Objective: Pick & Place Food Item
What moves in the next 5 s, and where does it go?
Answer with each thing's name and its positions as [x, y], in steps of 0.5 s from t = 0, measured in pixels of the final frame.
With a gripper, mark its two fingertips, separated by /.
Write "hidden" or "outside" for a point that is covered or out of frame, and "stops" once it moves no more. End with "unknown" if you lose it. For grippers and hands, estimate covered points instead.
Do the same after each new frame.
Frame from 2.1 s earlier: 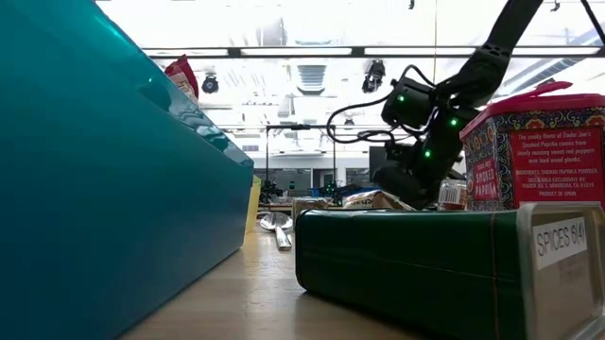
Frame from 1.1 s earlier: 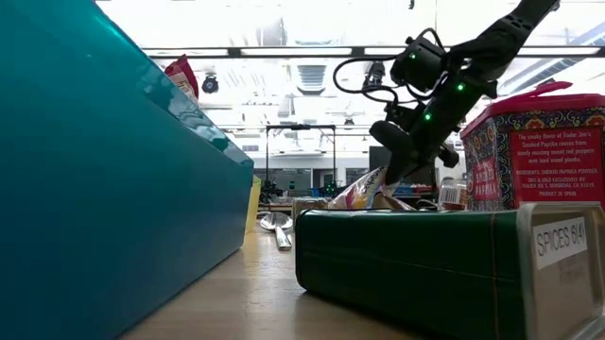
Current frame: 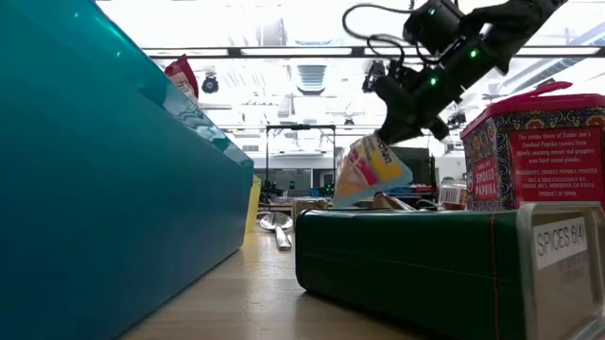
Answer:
ramen soup packet: [370, 172] [357, 129] [342, 72] [341, 19] [338, 3] [263, 11] [188, 40] [165, 71] [165, 94] [170, 114] [172, 123]
robot's right gripper: [373, 144]/[373, 144] [356, 99]/[356, 99] [338, 39]/[339, 40] outside outside outside outside [107, 32]/[109, 34] [116, 78]/[117, 79] [114, 78]/[124, 92] [99, 56]/[127, 92]

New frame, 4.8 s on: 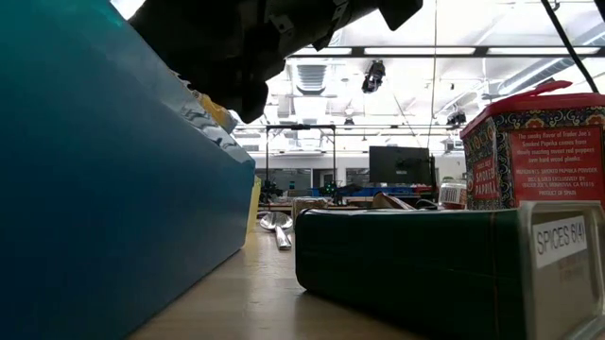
robot's right gripper: [103, 64]/[128, 97] [100, 49]/[128, 86] outside/[164, 19] outside outside [249, 9]/[253, 19] [345, 28]/[347, 37] [393, 38]/[393, 46] [397, 47]/[397, 54] stops

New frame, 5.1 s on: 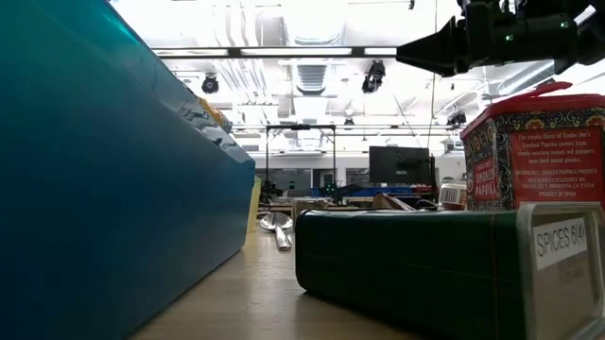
robot's left gripper: [167, 133]/[165, 127] [152, 113]/[162, 106] [165, 124]/[180, 126] [151, 139]/[171, 144] [168, 155]/[188, 159] [166, 170]/[183, 177] [154, 170]/[172, 179] [157, 187]/[172, 200] [160, 198]/[176, 211] [165, 201]/[171, 206] [166, 204]/[166, 205]

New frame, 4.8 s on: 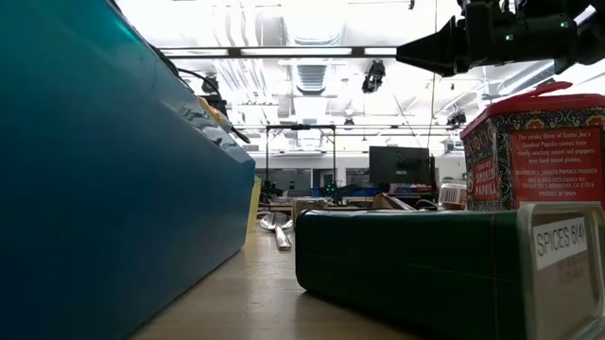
yellow snack bag: hidden hidden hidden hidden [204, 99] [213, 55] hidden hidden hidden hidden hidden
robot's left gripper: [167, 204]/[168, 204] [161, 196]/[162, 196] [162, 163]/[162, 163] [172, 125]/[173, 125] [190, 88]/[190, 88] [190, 42]/[190, 42] outside outside outside outside outside

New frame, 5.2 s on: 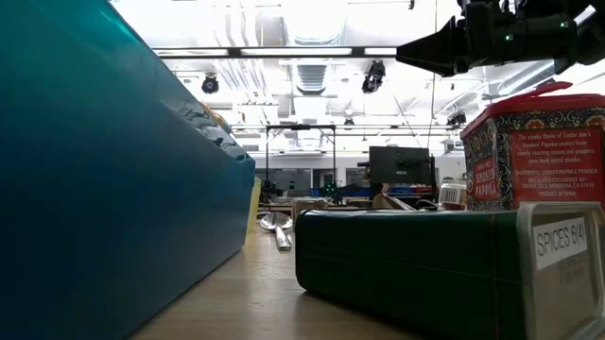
robot's left gripper: outside outside outside outside outside [255, 25]/[260, 16] [254, 28]/[260, 20] [253, 30]/[258, 25] [252, 32]/[258, 25] [250, 36]/[256, 30] [233, 72]/[241, 70]

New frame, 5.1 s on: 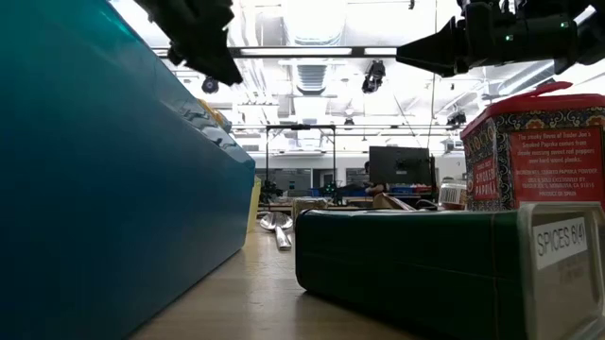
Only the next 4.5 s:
robot's left gripper: [231, 81]/[239, 78] [225, 117]/[232, 115] [216, 136]/[232, 134] [210, 145]/[227, 143] [211, 165]/[228, 167] [215, 176]/[230, 180] [221, 175]/[231, 177] [221, 175]/[231, 177] [222, 174]/[232, 175] [229, 154]/[240, 152]

